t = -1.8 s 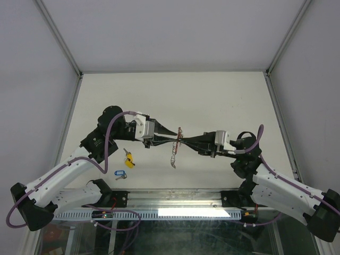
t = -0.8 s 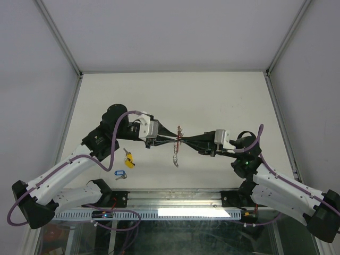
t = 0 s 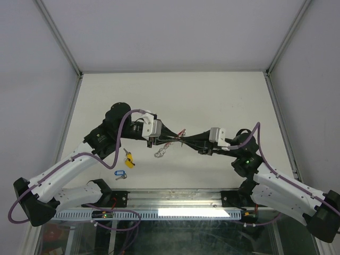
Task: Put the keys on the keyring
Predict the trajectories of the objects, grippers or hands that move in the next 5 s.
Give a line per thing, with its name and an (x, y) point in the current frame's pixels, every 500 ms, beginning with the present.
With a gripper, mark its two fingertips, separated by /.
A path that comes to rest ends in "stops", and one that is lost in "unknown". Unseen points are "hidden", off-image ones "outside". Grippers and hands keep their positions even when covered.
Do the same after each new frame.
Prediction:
metal keyring holder with red handle: (171, 143) (171, 140) (175, 142) (175, 143) (176, 147) (179, 148) (183, 149) stops
robot's right gripper: (177, 138)/(177, 138) (178, 138)/(178, 138) (179, 138)/(179, 137) (179, 139)/(179, 138) (180, 140)/(180, 138) (181, 140)/(181, 140) (183, 141)/(183, 141) (186, 140)/(186, 140) (185, 141)/(185, 141) stops

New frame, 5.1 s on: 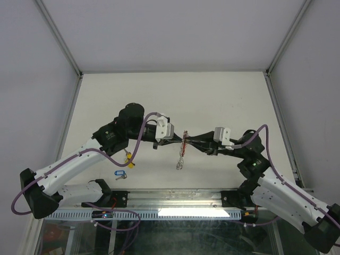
robot's left gripper: (182, 141)/(182, 142) (181, 140)/(181, 141) (181, 142)/(181, 143) (182, 142)/(181, 143) (178, 136)/(177, 146) (171, 136)/(173, 147) (168, 133)/(172, 143) (165, 128)/(171, 138) (157, 125)/(166, 133) (145, 134)/(156, 136) (131, 146)/(142, 143)
robot's right gripper: (184, 140)/(185, 138) (185, 142)/(186, 139) (183, 143)/(183, 140) (181, 142)/(181, 142) (181, 142)/(181, 142) (183, 144)/(183, 144) (188, 145)/(188, 145) (183, 141)/(183, 141) (182, 141)/(182, 141) (189, 141)/(189, 141) (191, 143)/(191, 143)

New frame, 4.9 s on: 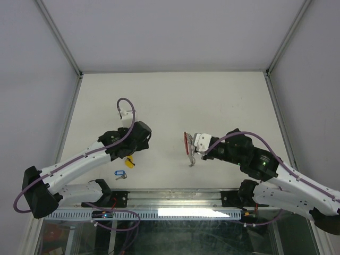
metal keyring holder with red handle: (189, 148) (189, 150) (188, 151) (187, 153) (184, 156) (183, 157) (184, 155) (186, 154) (190, 153) (197, 147) (196, 146)
key with yellow tag: (128, 154) (128, 154) (128, 154) (129, 154) (129, 154) (131, 155) (143, 151) (155, 148) (160, 147) stops
robot's left gripper: (133, 144)/(144, 142) (117, 153)/(125, 149) (119, 154)/(128, 150) (123, 156)/(132, 152) (126, 155)/(133, 152) (129, 155)/(132, 154) (131, 154)/(134, 153) (146, 144)/(148, 144) (152, 141)/(158, 142) (160, 146)/(165, 147) (158, 147)/(162, 149)
robot's right gripper: (191, 143)/(191, 143) (190, 143)/(190, 143) (188, 145)/(188, 145) (187, 146)/(187, 146) (186, 148)/(186, 148) (185, 149)/(185, 149) (184, 150)/(184, 150) (185, 150)/(185, 150) (191, 148)/(191, 148) (203, 136)/(203, 136) (202, 136)/(202, 136)

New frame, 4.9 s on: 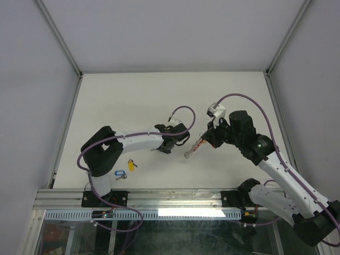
metal keyring holder with red handle: (195, 146) (198, 145) (197, 146) (194, 149) (191, 152) (186, 156) (186, 159) (185, 160) stops
key with yellow tag: (160, 147) (160, 147) hidden hidden (166, 139) (174, 142) (177, 147) (179, 152) stops
robot's left gripper: (158, 147)/(162, 149) (158, 147)/(161, 148) (157, 147)/(158, 147) (163, 139)/(163, 140) (167, 137)/(168, 137) (177, 140)/(177, 141) (178, 145)/(178, 145) (179, 151)/(179, 152) stops
robot's right gripper: (202, 136)/(202, 136) (201, 137)/(201, 137) (201, 137)/(201, 137) (200, 138)/(200, 138) (195, 143)/(195, 143) (188, 147)/(188, 147) (187, 152)/(187, 152) (186, 153)/(186, 153) (184, 152)/(184, 152) stops

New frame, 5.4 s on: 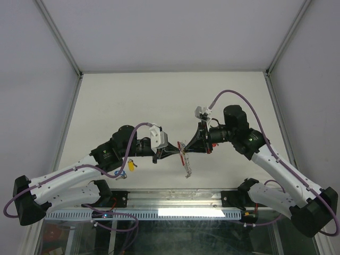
metal keyring holder with red handle: (184, 158) (185, 157) (185, 155) (185, 152) (187, 152) (188, 154) (188, 153) (185, 151) (184, 150) (185, 149) (186, 152)
key with yellow tag: (180, 151) (180, 151) (180, 152) (180, 152) (175, 150) (169, 173) stops
robot's left gripper: (180, 151)/(180, 152) (181, 151)/(181, 151) (181, 151)/(182, 152) (182, 151)/(182, 152) (176, 148)/(176, 149) (171, 151)/(172, 153) (169, 136)/(177, 150) (174, 135)/(179, 154) (176, 140)/(178, 150) (179, 140)/(180, 150) (180, 141)/(182, 151)
robot's right gripper: (184, 150)/(184, 150) (185, 148)/(185, 148) (185, 142)/(185, 142) (186, 142)/(186, 142) (188, 142)/(188, 142) (190, 144)/(190, 144) stops

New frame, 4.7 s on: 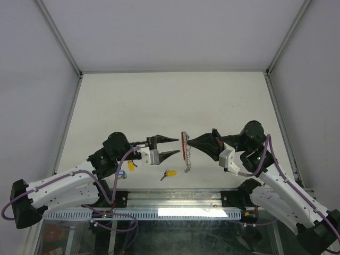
metal keyring holder with red handle: (186, 150) (186, 153) (187, 156) (191, 160) (192, 160) (191, 158) (190, 153) (191, 152) (187, 159) (185, 155) (184, 150)
robot's left gripper: (179, 140)/(180, 150) (182, 141)/(183, 150) (185, 144)/(186, 151) (190, 146)/(191, 153) (192, 146)/(192, 153) (190, 145)/(191, 154) (190, 147)/(191, 153) (191, 151)/(191, 152) (188, 150)/(188, 151) (186, 147)/(186, 148) (184, 146)/(184, 147)
robot's right gripper: (187, 143)/(187, 143) (188, 146)/(188, 146) (189, 150)/(189, 150) (190, 155)/(190, 155) (191, 156)/(191, 156) (190, 153)/(190, 153) (190, 151)/(190, 151) (190, 151)/(190, 151) (193, 152)/(193, 150) (193, 149)/(194, 144) (192, 148)/(193, 142)

